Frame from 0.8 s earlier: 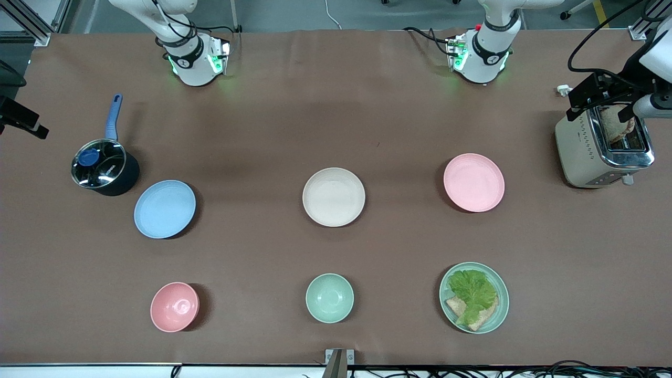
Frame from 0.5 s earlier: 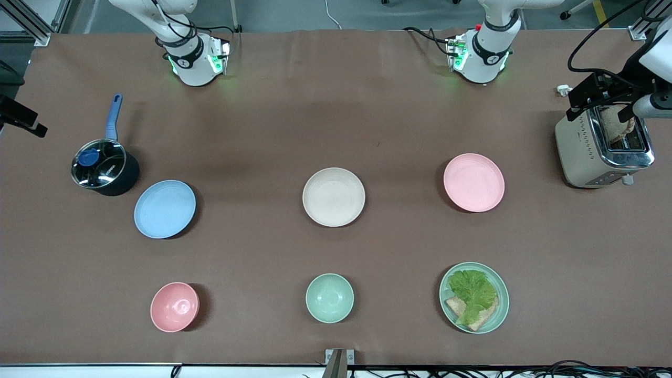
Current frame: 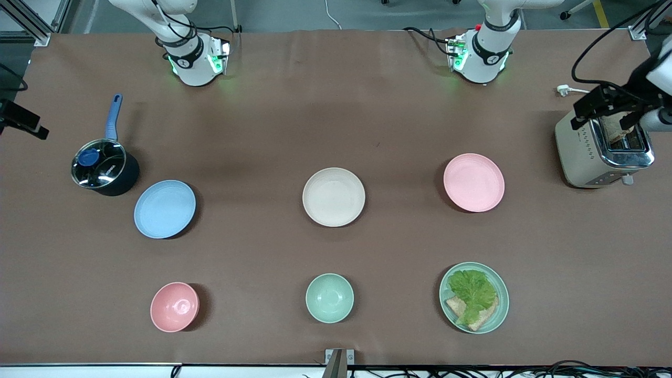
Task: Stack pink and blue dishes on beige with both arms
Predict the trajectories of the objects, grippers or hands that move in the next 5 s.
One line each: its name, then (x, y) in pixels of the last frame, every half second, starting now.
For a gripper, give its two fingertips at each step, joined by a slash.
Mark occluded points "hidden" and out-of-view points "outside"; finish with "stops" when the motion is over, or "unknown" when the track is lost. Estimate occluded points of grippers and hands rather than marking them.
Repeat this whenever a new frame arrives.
blue plate: (165, 209) (165, 209) (165, 209) (165, 209) (166, 208) (152, 210) (116, 219) (124, 212) (207, 211) (281, 192) (295, 191)
pink plate: (474, 183) (474, 183) (474, 183) (474, 183) (474, 183) (475, 187) (469, 192) (421, 178) (357, 178) (342, 181) (339, 187)
robot's left gripper: (574, 126)/(620, 126) (577, 165)/(613, 165) (521, 182)/(547, 184) (501, 185)/(522, 185) (493, 190)/(506, 187) (495, 191)/(499, 190) (498, 192)/(501, 191) (447, 182)/(450, 183) (384, 181)/(386, 181) (367, 182)/(370, 182) (365, 191)/(368, 191)
robot's right gripper: (3, 132)/(45, 136) (54, 188)/(83, 190) (114, 215)/(133, 211) (131, 211)/(142, 208) (140, 209)/(144, 208) (128, 209)/(129, 209) (82, 214)/(84, 214) (91, 199)/(92, 199) (172, 202)/(173, 202) (249, 188)/(251, 188) (262, 184)/(264, 184)

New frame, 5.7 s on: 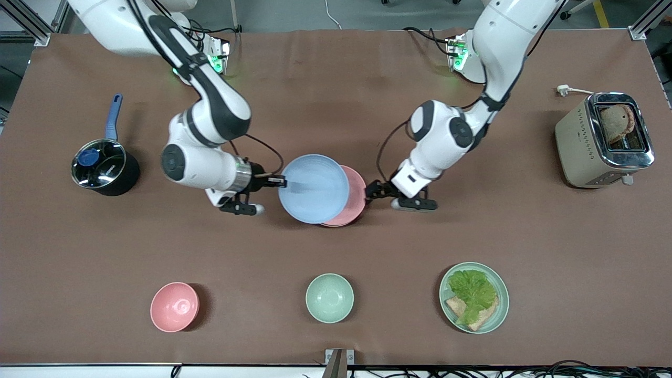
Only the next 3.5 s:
blue plate: (314, 189) (325, 190) (335, 190) stops
robot's left gripper: (365, 202)/(390, 204) (430, 196)/(459, 201) (531, 177)/(568, 180) (591, 128)/(640, 131) (597, 110)/(647, 112) (597, 113)/(646, 115) (597, 111)/(647, 111) (593, 115)/(642, 115)
robot's right gripper: (283, 184)/(285, 184) (309, 185)/(310, 185) (307, 184)/(308, 184) (305, 182)/(311, 182) (267, 182)/(294, 181) (169, 175)/(204, 184) (21, 153)/(63, 165) (4, 139)/(48, 148)

